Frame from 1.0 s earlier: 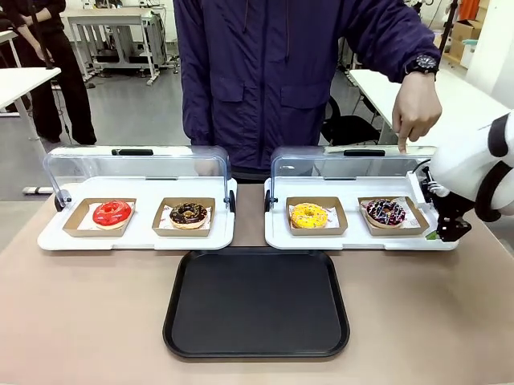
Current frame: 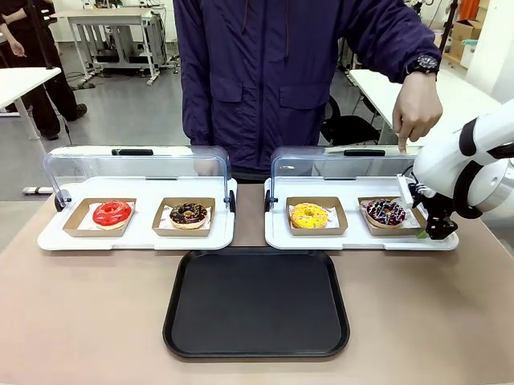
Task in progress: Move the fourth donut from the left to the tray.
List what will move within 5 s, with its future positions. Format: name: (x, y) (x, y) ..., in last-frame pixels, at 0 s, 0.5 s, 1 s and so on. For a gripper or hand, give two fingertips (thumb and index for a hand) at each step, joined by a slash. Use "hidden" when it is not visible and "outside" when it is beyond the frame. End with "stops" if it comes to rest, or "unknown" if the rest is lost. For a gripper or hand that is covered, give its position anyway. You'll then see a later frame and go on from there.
chocolate donut with pink and white sprinkles in a paper box: (393, 216) (392, 216) (390, 213) (390, 213) (381, 203) (372, 192) (356, 192) (334, 199) (312, 206) (289, 228) (265, 254)
hand on the right: (396, 132)/(402, 152) (396, 132)/(402, 152) (368, 125)/(372, 140) (316, 171)/(323, 178) (317, 171)/(324, 178) (318, 171)/(324, 178) outside outside outside outside outside
robot's right gripper: (411, 221)/(414, 229) (413, 229)/(413, 230) (415, 231)/(416, 232) (415, 232)/(415, 232) (416, 212)/(416, 212) (403, 212)/(403, 213) (366, 222)/(366, 222) (355, 232)/(355, 232) (343, 230)/(343, 231) (303, 249)/(303, 250) (283, 283)/(283, 284)

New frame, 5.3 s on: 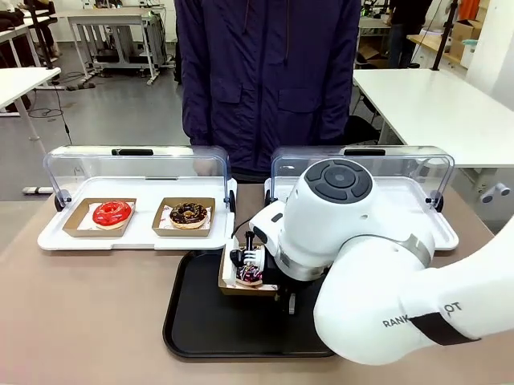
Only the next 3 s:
chocolate donut with pink and white sprinkles in a paper box: (251, 270) (247, 279) stops
robot's right gripper: (280, 297)/(280, 297) (275, 308)/(275, 309) (274, 298)/(274, 324) (274, 286)/(274, 324) (278, 264)/(276, 308) (277, 256)/(277, 303) (277, 258)/(277, 304)

